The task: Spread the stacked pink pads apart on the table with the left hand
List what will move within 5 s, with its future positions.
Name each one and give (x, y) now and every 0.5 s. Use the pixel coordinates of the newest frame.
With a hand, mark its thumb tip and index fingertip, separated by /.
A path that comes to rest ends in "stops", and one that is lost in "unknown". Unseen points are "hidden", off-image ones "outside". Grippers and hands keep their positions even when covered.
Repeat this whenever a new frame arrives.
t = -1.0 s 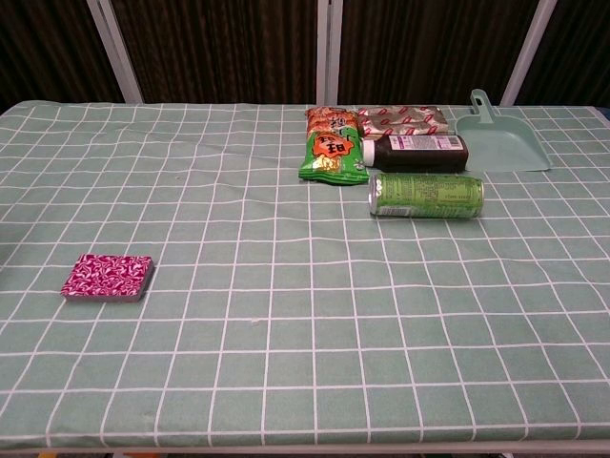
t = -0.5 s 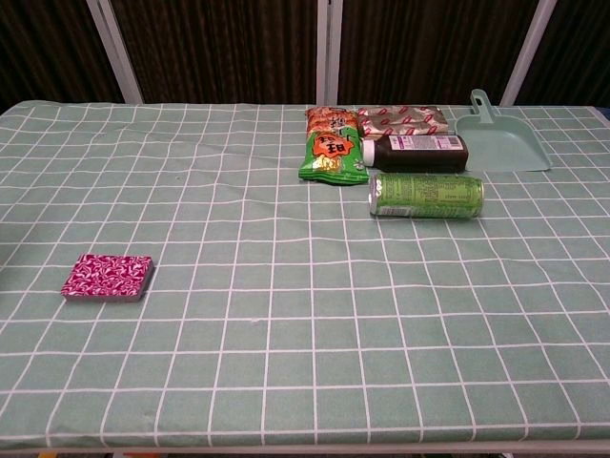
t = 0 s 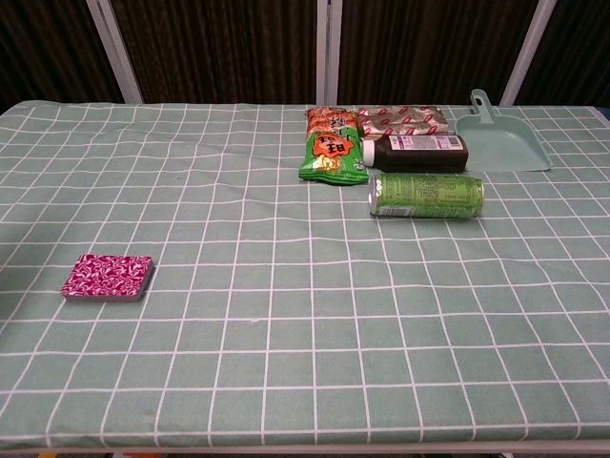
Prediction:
pink patterned pad: (108, 275) (108, 275) (108, 275) (108, 275) (108, 275) (108, 275) (108, 275) (109, 276) (109, 273) (79, 238) (50, 218)
left robot hand: outside (54, 271)/(94, 177) (110, 303)/(150, 223) (105, 308)/(134, 244) (104, 307)/(129, 248) (101, 304)/(123, 251) (104, 301)/(120, 255) (106, 300)/(117, 256) (108, 296)/(117, 252) (81, 260)/(88, 219) (51, 237)/(58, 200)

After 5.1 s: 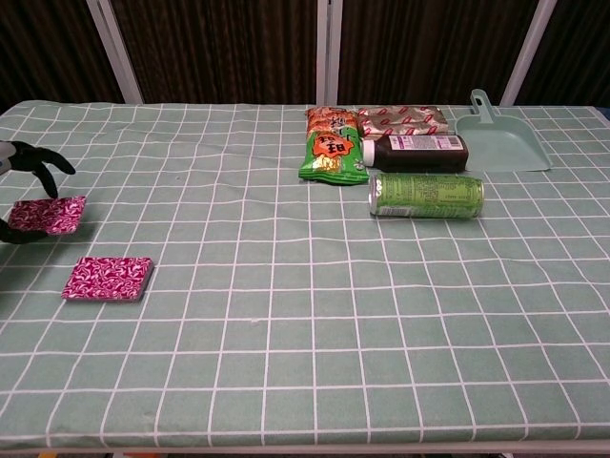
pink patterned pad: (46, 216) (65, 223) stops
pink patterned pad: (108, 278) (108, 278) (108, 278) (108, 278) (108, 278) (108, 277) (109, 272) (109, 264) (137, 229) (193, 211) (208, 214)
left robot hand: (47, 234)/(54, 198) (63, 237)/(80, 189) (93, 297)/(120, 239) (96, 306)/(119, 250) (103, 305)/(121, 255) (105, 301)/(118, 256) (106, 295)/(117, 252) (107, 285)/(116, 243) (136, 250)/(144, 210) (191, 228)/(199, 193) (178, 216)/(207, 149)

